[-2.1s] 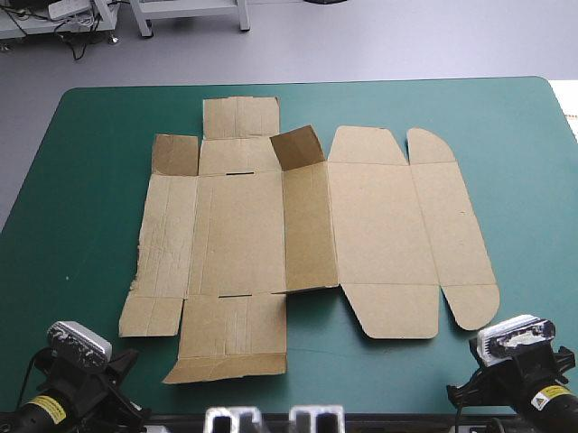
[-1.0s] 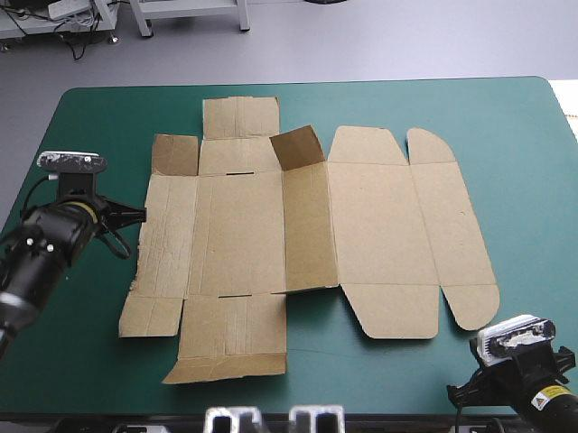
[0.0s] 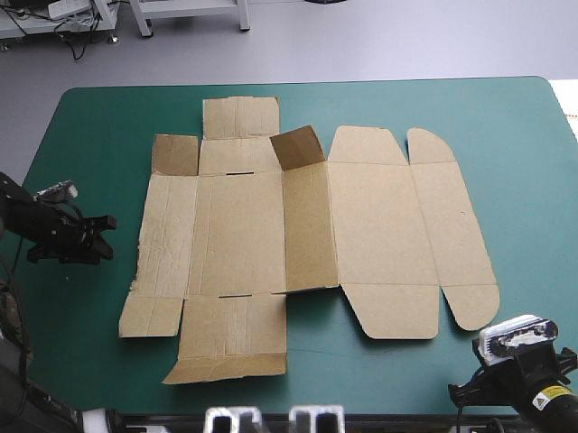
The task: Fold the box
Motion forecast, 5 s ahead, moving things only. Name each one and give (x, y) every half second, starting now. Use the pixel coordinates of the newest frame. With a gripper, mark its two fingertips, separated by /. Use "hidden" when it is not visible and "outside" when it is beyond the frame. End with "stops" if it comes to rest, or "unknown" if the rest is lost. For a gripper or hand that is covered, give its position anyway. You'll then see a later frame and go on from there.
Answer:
brown cardboard box: (306, 235) (306, 235) (307, 234) (309, 234) (304, 234) (362, 223) (372, 215) (321, 257) (301, 269) stops
left gripper: (113, 255)/(99, 262) (152, 253)/(133, 264) (166, 252)/(150, 261) (182, 242)/(176, 248) (178, 229)/(173, 236) (223, 172)/(223, 179) (263, 143)/(265, 149) (276, 156)/(277, 150) (269, 169)/(270, 163) (262, 174)/(262, 169) (259, 177)/(259, 171)
right gripper: (472, 343)/(478, 339) (475, 343)/(480, 339) (475, 343)/(480, 339) (475, 343)/(480, 339) (475, 343)/(480, 339) (475, 343)/(480, 339) (475, 343)/(481, 339) (482, 332)/(488, 328) (491, 275)/(497, 269) (474, 183)/(477, 175) (430, 133)/(430, 127)

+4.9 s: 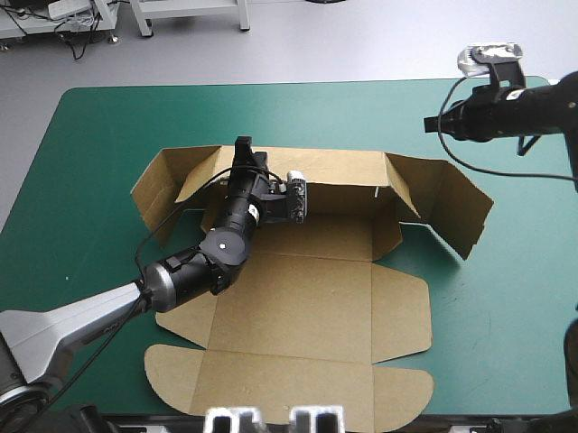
brown cardboard box: (300, 271) (295, 270) (289, 269) (287, 269) (286, 268) (287, 263) (288, 258) (293, 254) stops
left gripper: (259, 177)/(259, 171) (258, 176)/(258, 171) (255, 175)/(255, 170) (255, 175)/(255, 170) (254, 175)/(254, 169) (252, 173)/(252, 168) (251, 172)/(251, 167) (252, 172)/(252, 167) (257, 167)/(255, 163) (275, 144)/(265, 147) (282, 117)/(266, 125)
right gripper: (437, 126)/(438, 121) (414, 160)/(414, 155) (405, 193)/(405, 187) (389, 217)/(390, 211) (380, 227)/(382, 222) (370, 218)/(376, 218) (361, 207)/(371, 211) (357, 195)/(370, 198) (363, 189)/(375, 190) stops

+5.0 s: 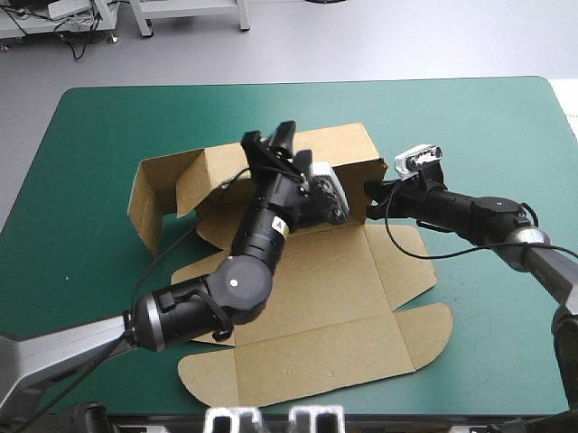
brown cardboard box: (294, 254) (298, 275) (309, 286) (318, 282) (317, 281) (316, 281) (316, 281) (324, 289) (325, 189) (345, 144) (339, 140)
left gripper: (292, 124)/(275, 132) (138, 59)/(137, 71) (53, 103)/(70, 105) (51, 143)/(69, 145) (73, 163)/(90, 165) (95, 183)/(111, 185) (102, 188)/(117, 190) (95, 168)/(110, 172) (87, 105)/(96, 108) (83, 93)/(87, 99) (133, 87)/(134, 92)
right gripper: (365, 189)/(375, 189) (371, 205)/(382, 206) (381, 208)/(393, 207) (382, 180)/(395, 179) (392, 159)/(407, 159) (402, 139)/(418, 138) (383, 165)/(403, 162) (365, 198)/(379, 193) (409, 100)/(423, 99) (473, 65)/(486, 66) (480, 47)/(492, 49)

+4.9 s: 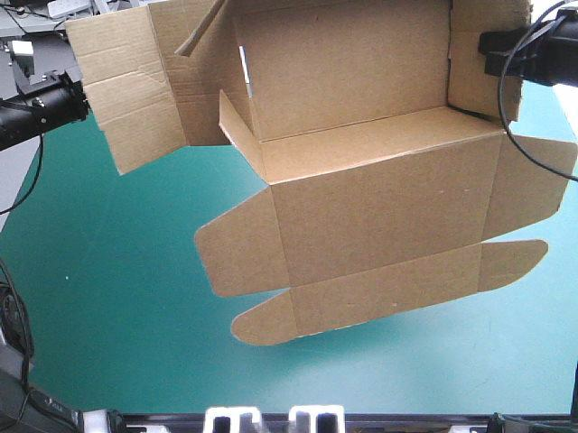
brown cardboard box: (339, 140) (339, 138) (354, 140) (364, 145) (373, 150) (372, 157) (362, 149) (346, 169) (325, 203) (306, 242) (305, 253)
left gripper: (126, 87)/(127, 92) (174, 87)/(175, 92) (229, 87)/(230, 92) (245, 88)/(246, 95) (262, 90)/(262, 98) (267, 104)/(267, 114) (264, 96)/(263, 106) (246, 106)/(238, 114) (233, 123)/(219, 128) (232, 148)/(215, 151) (238, 166)/(221, 167)
right gripper: (481, 47)/(494, 49) (469, 47)/(483, 49) (466, 49)/(480, 51) (464, 50)/(478, 51) (462, 51)/(476, 52) (450, 56)/(463, 58) (447, 57)/(460, 59) (415, 74)/(430, 75) (392, 109)/(406, 109) (382, 153)/(396, 153) (374, 168)/(389, 166)

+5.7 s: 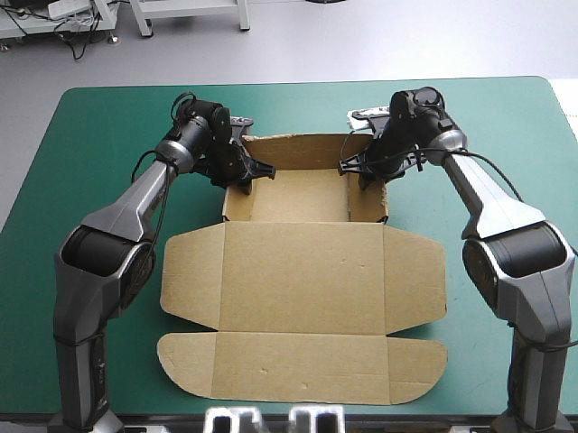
brown cardboard box: (303, 270) (305, 268) (303, 267) (303, 267) (309, 265) (405, 234) (448, 232) (488, 230) stops
left gripper: (247, 191)/(229, 190) (244, 182)/(218, 182) (210, 136)/(190, 141) (177, 116)/(176, 125) (109, 198)/(109, 207) (99, 222)/(99, 232) (99, 222)/(99, 232) (98, 223)/(99, 233) (84, 239)/(85, 247) (79, 259)/(81, 267) (106, 297)/(109, 304)
right gripper: (363, 188)/(379, 185) (371, 164)/(394, 161) (375, 149)/(397, 148) (370, 162)/(390, 160) (370, 187)/(384, 183) (452, 138)/(467, 137) (509, 150)/(524, 149) (561, 162)/(576, 162) (540, 178)/(556, 177) (520, 202)/(535, 200) (501, 256)/(513, 254)

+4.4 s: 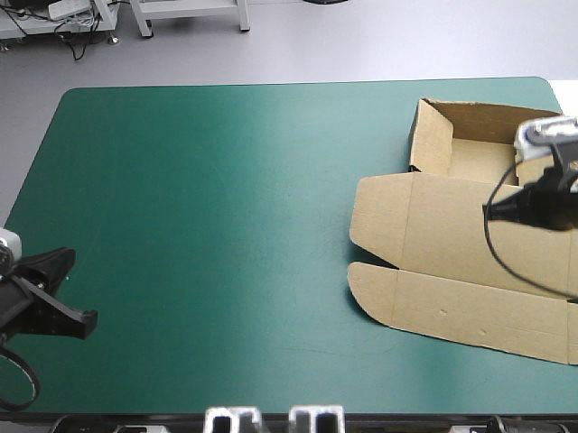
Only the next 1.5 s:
left gripper: (72, 251)/(74, 259) (100, 288)/(102, 296) (127, 326)/(131, 332) (148, 355)/(153, 361)
right gripper: (524, 189)/(540, 188) (506, 244)/(518, 241) (487, 298)/(497, 295) (473, 340)/(480, 336)

